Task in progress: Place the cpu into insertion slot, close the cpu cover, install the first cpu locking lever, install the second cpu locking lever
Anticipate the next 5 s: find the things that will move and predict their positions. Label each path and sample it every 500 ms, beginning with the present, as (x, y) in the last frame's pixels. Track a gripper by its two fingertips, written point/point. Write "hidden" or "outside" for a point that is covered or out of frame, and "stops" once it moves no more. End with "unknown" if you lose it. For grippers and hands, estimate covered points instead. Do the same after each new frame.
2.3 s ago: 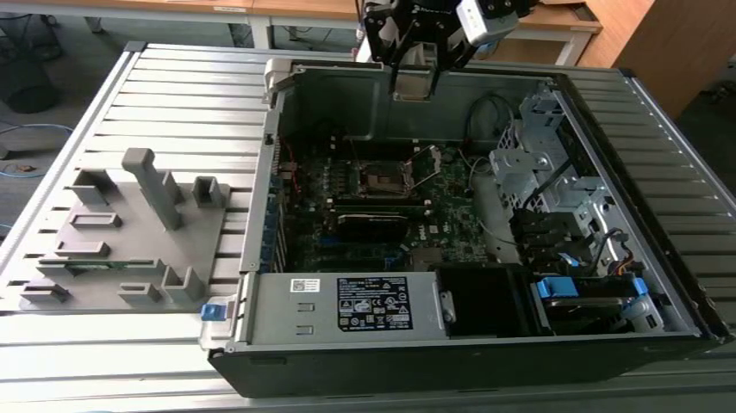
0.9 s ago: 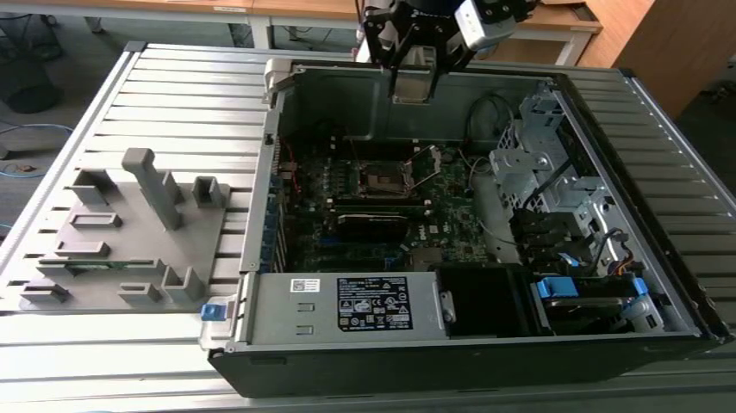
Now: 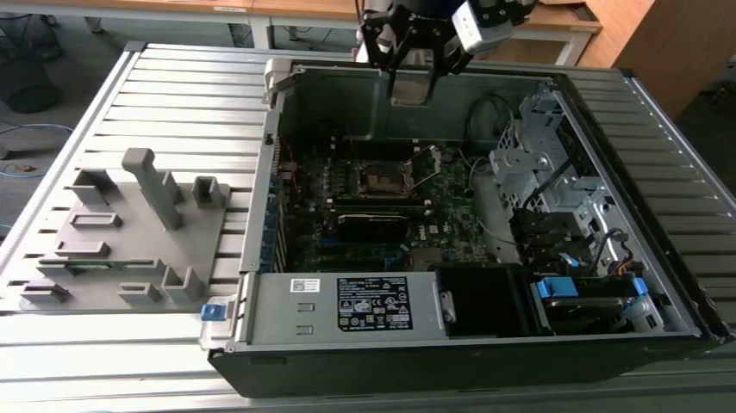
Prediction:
square silver CPU: (411, 93) (408, 97) (406, 100) (404, 105) (403, 108) (401, 111) (400, 114) stops
gripper: (424, 98)/(392, 97) (422, 100)/(390, 99) (420, 104)/(389, 103) (419, 108)/(388, 108) (417, 111)/(386, 111) (415, 115)/(384, 115) (414, 118)/(383, 118) stops

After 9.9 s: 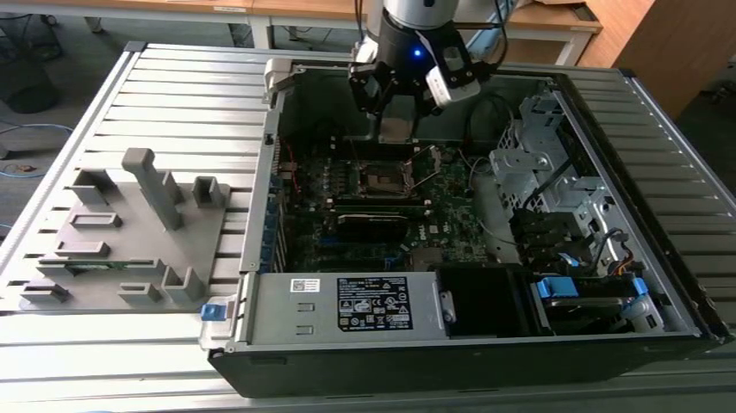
square silver CPU: (396, 130) (394, 134) (393, 138) (393, 139) (392, 140) (391, 142) (391, 144) (390, 146) (388, 149) stops
gripper: (411, 132)/(381, 132) (410, 135)/(381, 135) (409, 138)/(380, 138) (408, 140)/(379, 140) (408, 141)/(379, 141) (407, 142)/(379, 142) (406, 145)/(378, 145) (404, 147)/(376, 147) (403, 150)/(375, 150) stops

